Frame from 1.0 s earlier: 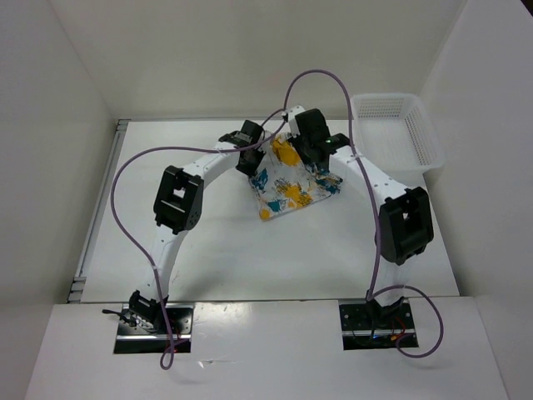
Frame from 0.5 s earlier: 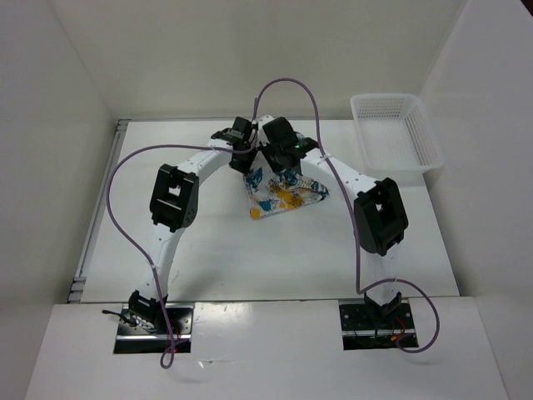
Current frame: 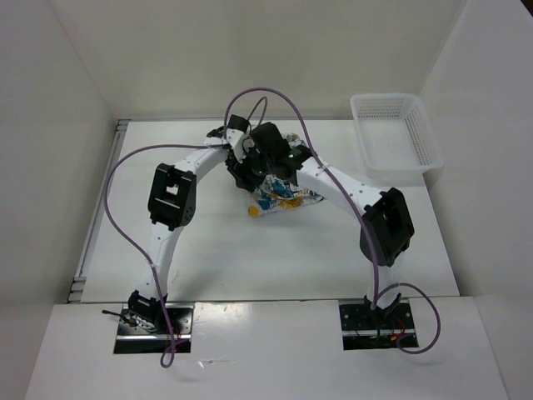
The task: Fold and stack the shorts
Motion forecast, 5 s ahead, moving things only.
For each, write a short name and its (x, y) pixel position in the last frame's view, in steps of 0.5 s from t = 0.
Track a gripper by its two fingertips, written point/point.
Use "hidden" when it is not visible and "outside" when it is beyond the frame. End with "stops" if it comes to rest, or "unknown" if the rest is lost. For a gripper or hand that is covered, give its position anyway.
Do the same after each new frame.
colorful patterned shorts: (281, 177) (280, 176) (280, 176) (280, 176) (280, 176) (280, 176) (280, 176) (269, 175) (262, 175) stops
robot's left gripper: (239, 169)/(245, 172) (230, 151)/(245, 157) (255, 168)/(269, 175) (267, 185)/(273, 189) (267, 183)/(276, 186) (266, 186)/(275, 189) (274, 190)/(274, 190) (253, 178)/(253, 178) (239, 196)/(242, 196) (223, 173)/(239, 176) (134, 143)/(161, 142)
robot's right gripper: (237, 185)/(244, 173) (265, 188)/(271, 178) (292, 185)/(299, 175) (289, 190)/(296, 181) (290, 193)/(294, 188) (291, 191)/(294, 188) (291, 192)/(294, 189) (291, 181)/(294, 178) (292, 191)/(296, 186) (298, 167)/(306, 160) (369, 134)/(398, 125)

